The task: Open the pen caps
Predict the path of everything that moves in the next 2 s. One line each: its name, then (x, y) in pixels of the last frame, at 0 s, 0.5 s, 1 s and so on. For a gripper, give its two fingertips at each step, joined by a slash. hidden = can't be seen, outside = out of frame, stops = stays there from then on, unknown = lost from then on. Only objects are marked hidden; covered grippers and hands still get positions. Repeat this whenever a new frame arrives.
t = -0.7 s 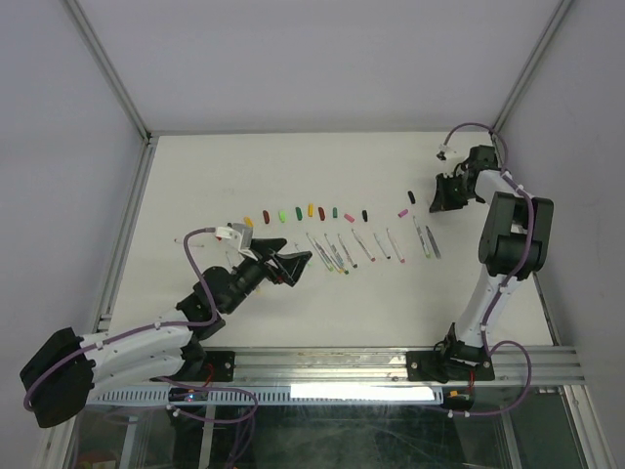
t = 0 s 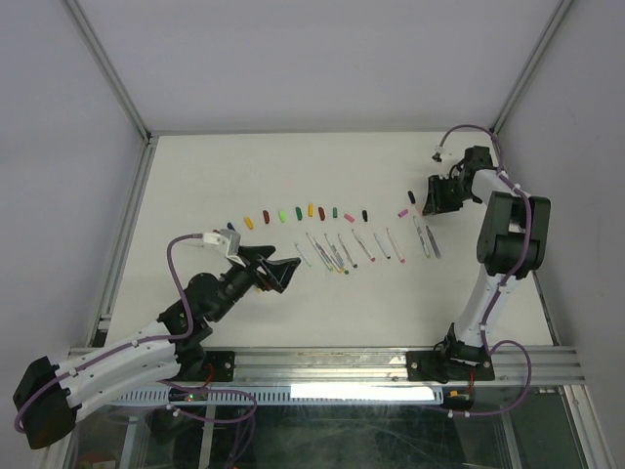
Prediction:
robot's left gripper: (274, 247)/(299, 258) (258, 208)/(285, 212) (230, 156)/(262, 158) (195, 131)/(231, 138) (184, 154)/(220, 164)
robot's right gripper: (425, 213)/(432, 212) (435, 198)/(448, 194) (461, 140)/(501, 122) (464, 117)/(506, 97) (466, 121)/(509, 106)

